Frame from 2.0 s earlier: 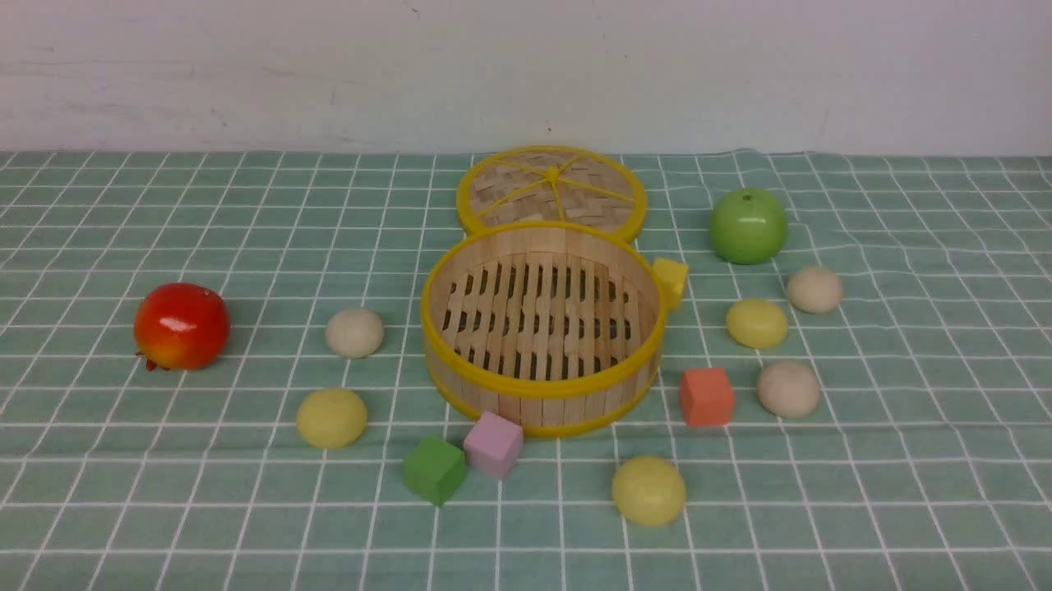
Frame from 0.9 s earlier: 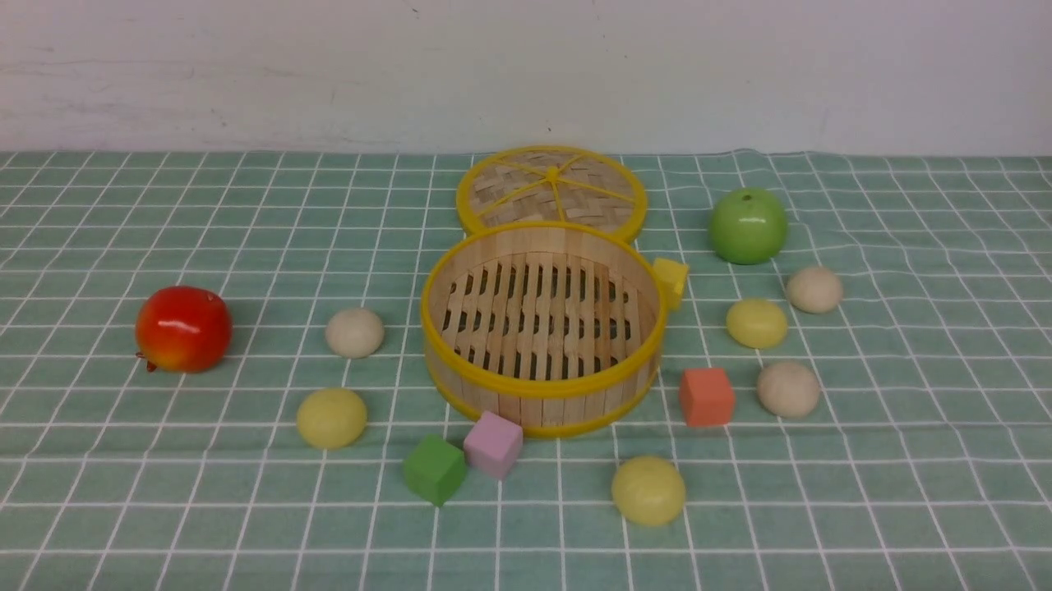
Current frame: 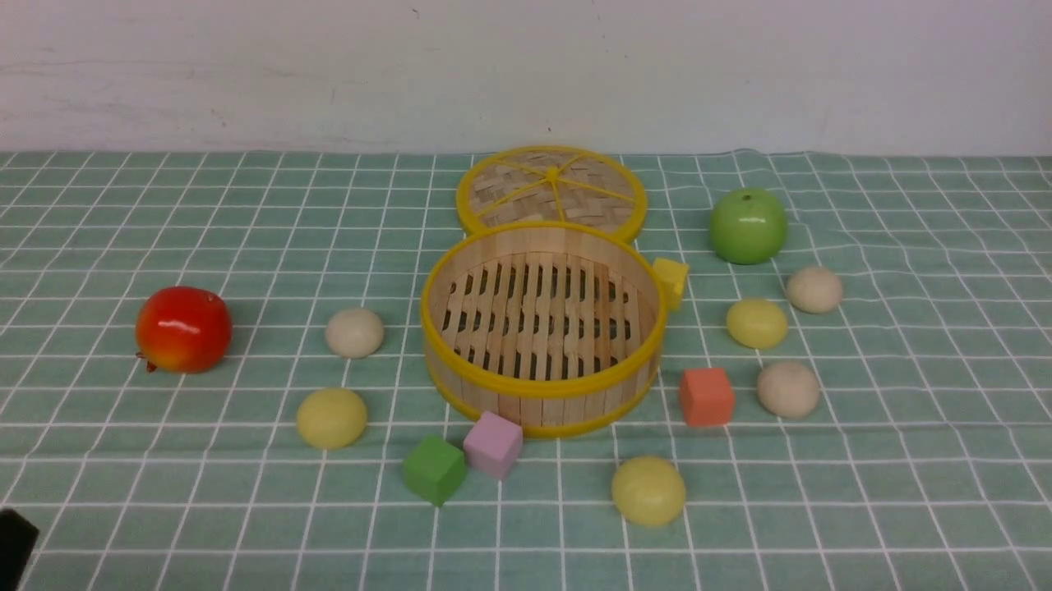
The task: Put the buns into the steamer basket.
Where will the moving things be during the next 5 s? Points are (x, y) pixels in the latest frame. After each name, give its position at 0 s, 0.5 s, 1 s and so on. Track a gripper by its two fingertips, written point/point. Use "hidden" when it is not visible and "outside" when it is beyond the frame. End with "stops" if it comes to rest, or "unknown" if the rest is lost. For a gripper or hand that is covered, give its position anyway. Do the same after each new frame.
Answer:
yellow bun: (332, 417) (332, 417) (332, 417) (332, 417) (332, 417) (332, 418) (332, 421) (332, 424) (402, 364) (472, 304) (482, 324)
robot's left gripper: outside outside outside (123, 388)/(163, 369) (289, 350)/(324, 341) (312, 379)/(344, 379) (321, 389)/(353, 388) (331, 405)/(346, 405) (363, 318)/(363, 318) (474, 278)/(474, 278) (479, 303)/(490, 300)

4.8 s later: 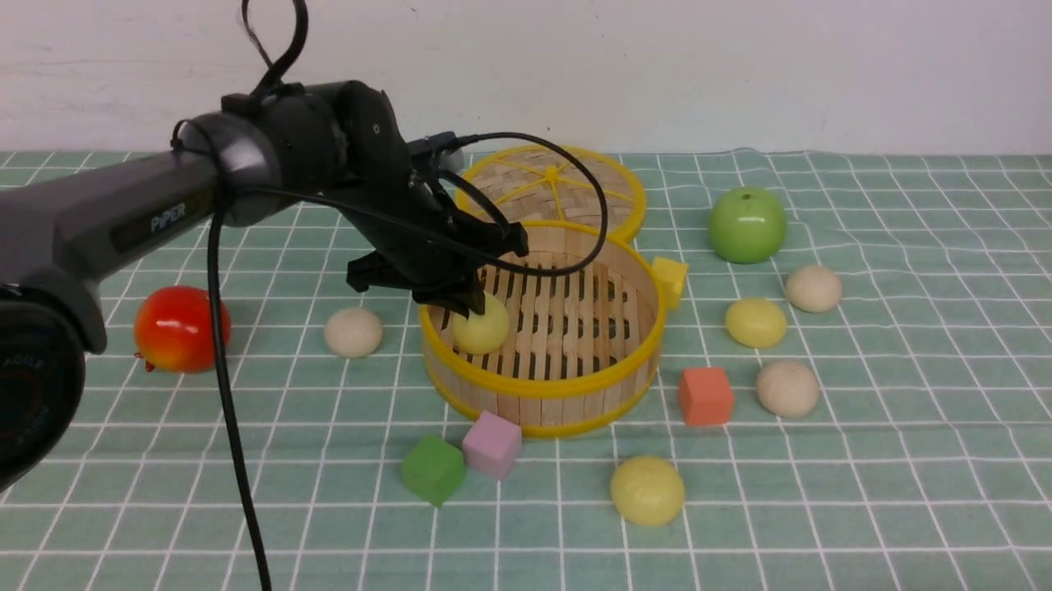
white bun: (353, 332) (353, 332) (353, 332) (354, 332) (355, 334) (357, 335) (357, 335) (356, 335) (355, 335) (353, 332) (355, 305)
robot's left gripper: (484, 301)/(485, 301) (452, 287)/(496, 276) (322, 221)/(375, 214) (334, 283)/(375, 280) (337, 319)/(376, 318) (345, 322)/(375, 320) (345, 322)/(375, 320) (350, 321)/(370, 320) (358, 323)/(360, 323) (357, 319)/(359, 319) (351, 282)/(353, 282)

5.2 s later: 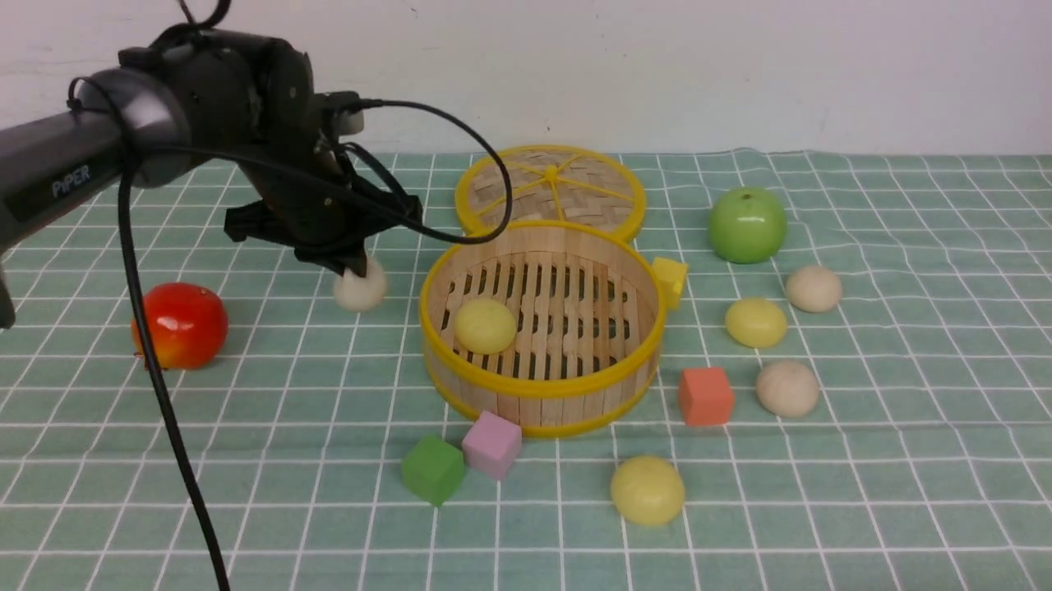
white bun: (360, 284) (455, 258) (505, 238) (511, 268) (500, 284) (510, 274) stops
robot's left gripper: (361, 262)/(363, 261) (461, 229)/(463, 229) (513, 213)/(515, 212) (518, 249)/(524, 248) (480, 265)/(529, 264) (357, 81)/(416, 82) (76, 96)/(76, 96) outside outside outside outside

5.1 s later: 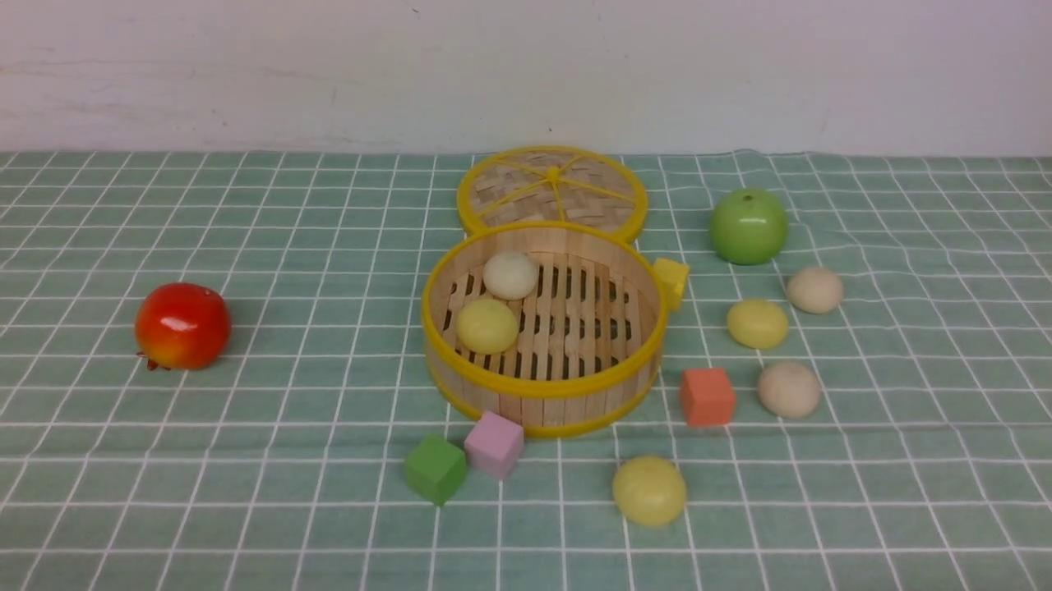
robot's right gripper: outside outside outside outside outside outside outside (1047, 378)/outside (674, 469)/(708, 461) (619, 466)/(653, 460) (628, 480)/(656, 472)

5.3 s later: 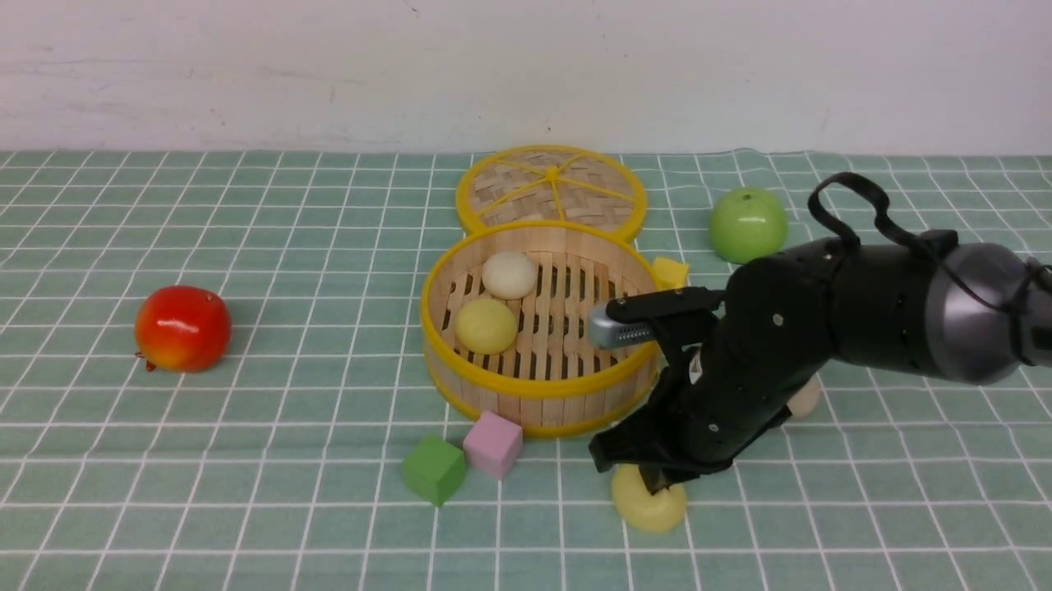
yellow bun: (649, 496) (592, 317) (569, 302) (554, 329) (539, 356) stops
white bun: (787, 389) (787, 389) (787, 389) (787, 389) (787, 389) (787, 389) (788, 389) (790, 389) (710, 316) (623, 307) (603, 338)
robot's right gripper: (640, 480)/(643, 479) (597, 291)/(599, 291) (546, 325)/(548, 324) (526, 334)/(553, 330) (665, 230)/(720, 217) (776, 360)/(824, 357) (778, 360)/(813, 363) (769, 379)/(794, 382) (751, 277)/(755, 277) (600, 305)/(603, 305) (586, 321)/(620, 319)

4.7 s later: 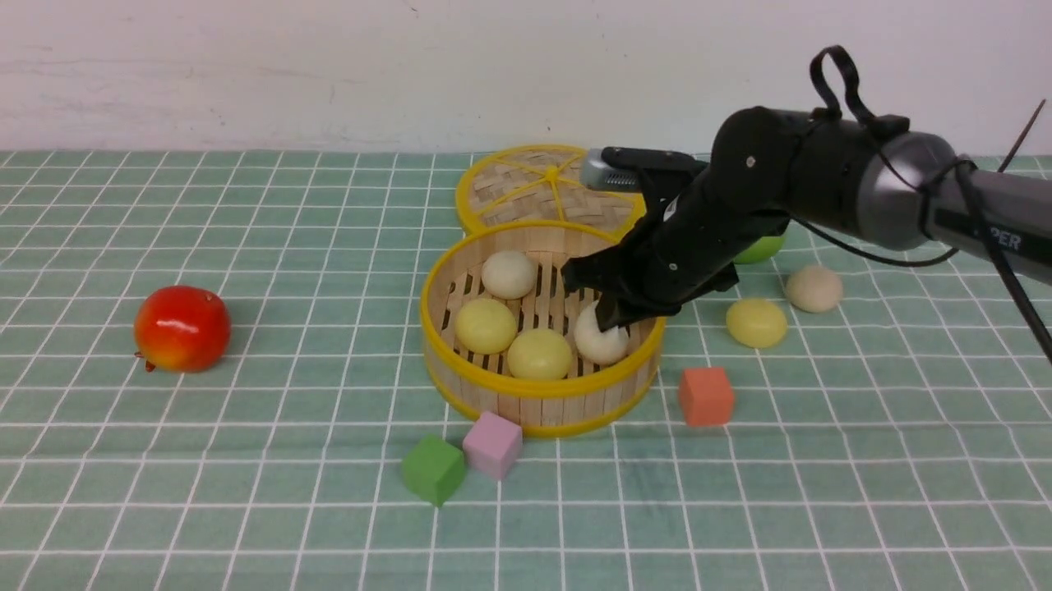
yellow bun: (756, 322) (756, 322) (756, 322) (756, 322) (756, 322) (756, 325) (662, 272) (571, 254) (570, 267) stops
robot's right gripper: (597, 318)/(602, 318) (587, 292)/(637, 291) (743, 264)/(791, 269) (755, 285)/(786, 289) (744, 297)/(773, 302) (753, 311)/(757, 312) (645, 185)/(646, 185) (570, 242)/(572, 243) (556, 220)/(590, 222) (765, 202)/(811, 203) (800, 261)/(833, 264)

